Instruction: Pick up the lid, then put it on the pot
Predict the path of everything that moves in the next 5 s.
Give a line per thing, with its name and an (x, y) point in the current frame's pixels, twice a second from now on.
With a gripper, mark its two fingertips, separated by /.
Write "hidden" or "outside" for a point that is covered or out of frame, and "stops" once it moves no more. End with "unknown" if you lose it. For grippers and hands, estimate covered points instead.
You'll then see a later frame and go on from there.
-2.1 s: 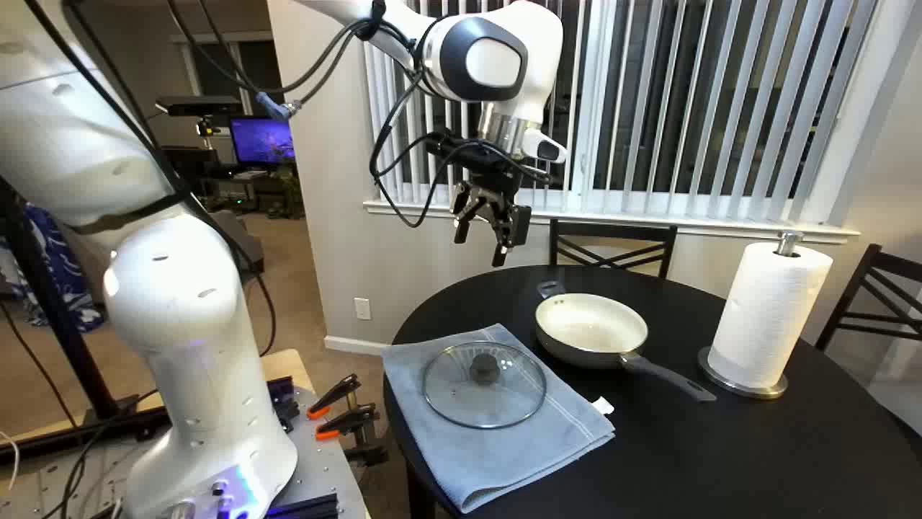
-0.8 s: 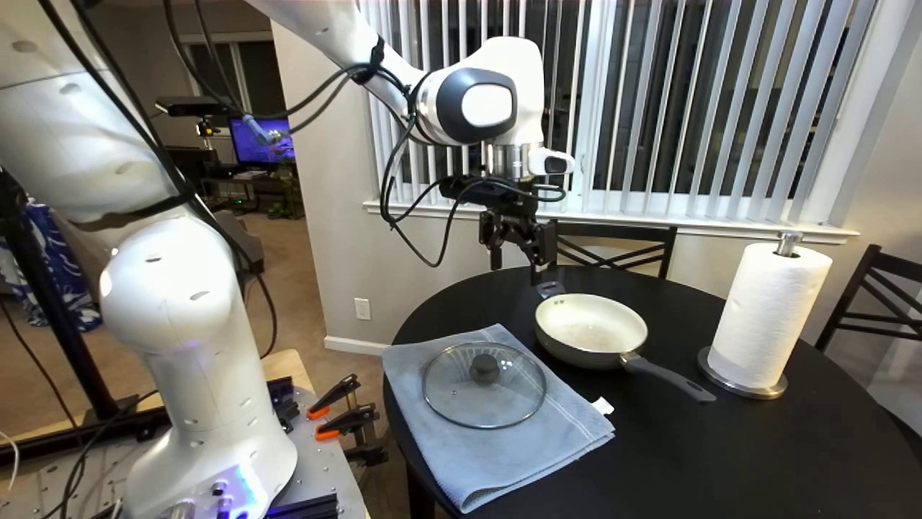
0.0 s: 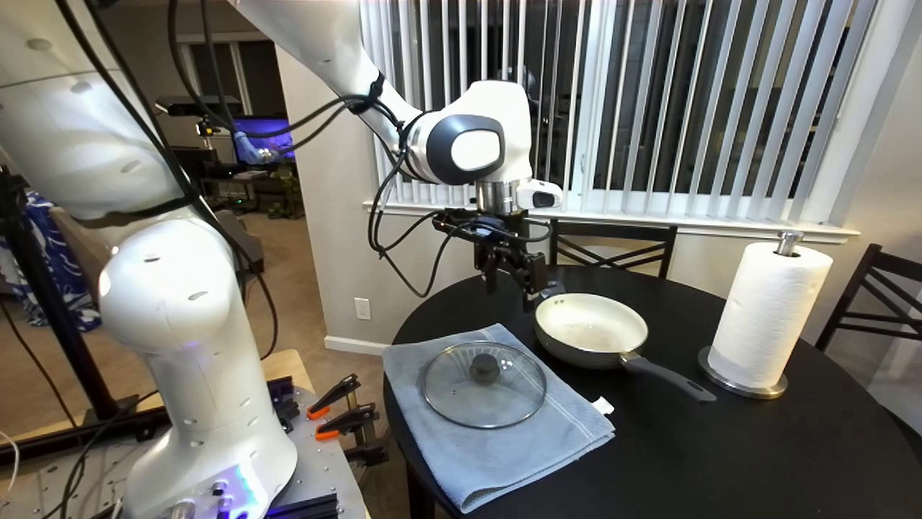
gripper: (528, 311)/(494, 295) (526, 312)/(492, 296) (503, 330)/(470, 316) (509, 358)/(477, 343) (509, 373)/(477, 358) (508, 376)/(476, 360) (504, 376)/(472, 361) (497, 371)/(463, 357) (495, 372)/(461, 358) (496, 373)/(462, 358) (493, 375)/(471, 365)

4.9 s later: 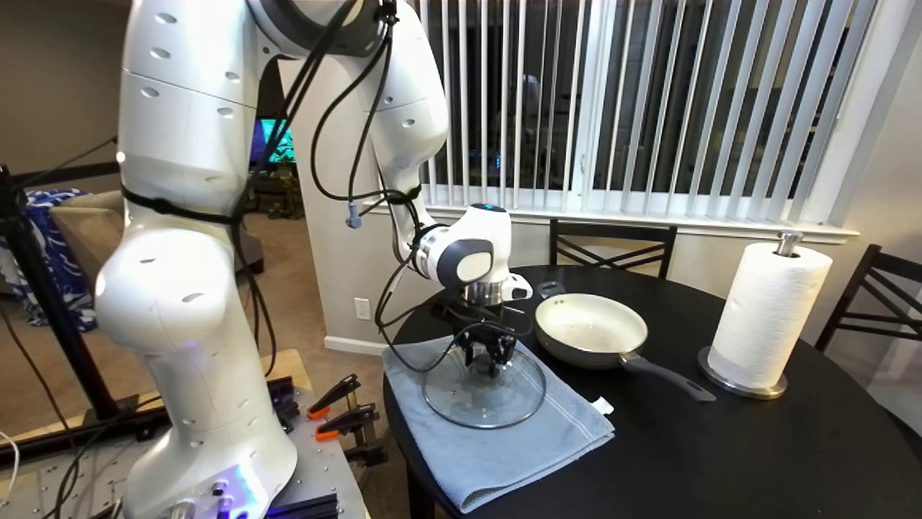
glass lid with dark knob: (484, 383) (483, 377) (486, 354) (502, 324) (523, 290) (546, 282) (579, 285) (592, 295) (586, 302) (583, 308) (587, 314)
gripper: (493, 375)/(470, 364) (491, 371)/(471, 362) (491, 344)/(469, 337) (509, 313)/(486, 310) (530, 269)/(509, 269) (549, 270)/(528, 268) (595, 267)/(572, 265) (600, 286)/(578, 282) (594, 292)/(572, 286) (592, 300)/(571, 294) (596, 307)/(575, 300)

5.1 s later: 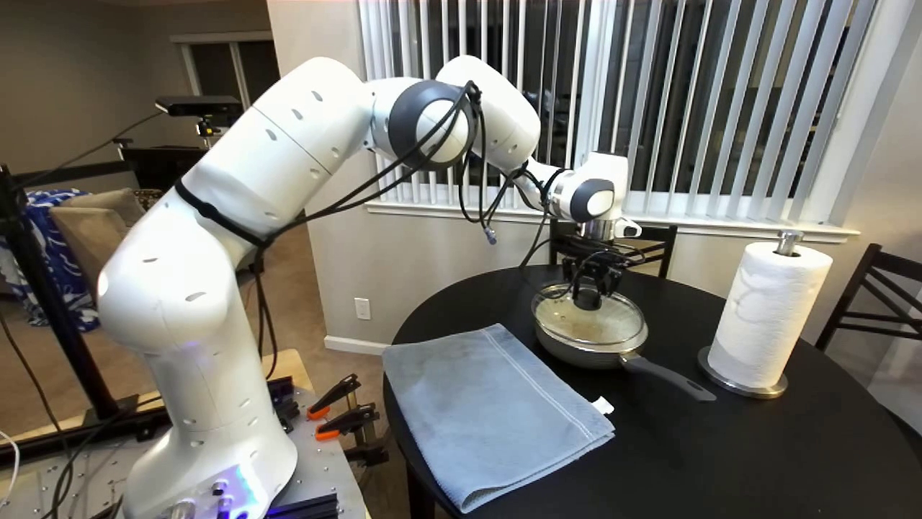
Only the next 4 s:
glass lid with dark knob: (588, 314) (599, 310) (607, 317) (609, 317) (609, 317) (601, 319) (590, 321) stops
gripper: (597, 306)/(577, 299) (608, 302)/(587, 295) (617, 309)/(597, 302) (618, 309)/(598, 302) (618, 310)/(597, 303) (612, 311)/(591, 304) (599, 314)/(579, 307) (596, 315)/(575, 307) (603, 309)/(569, 298)

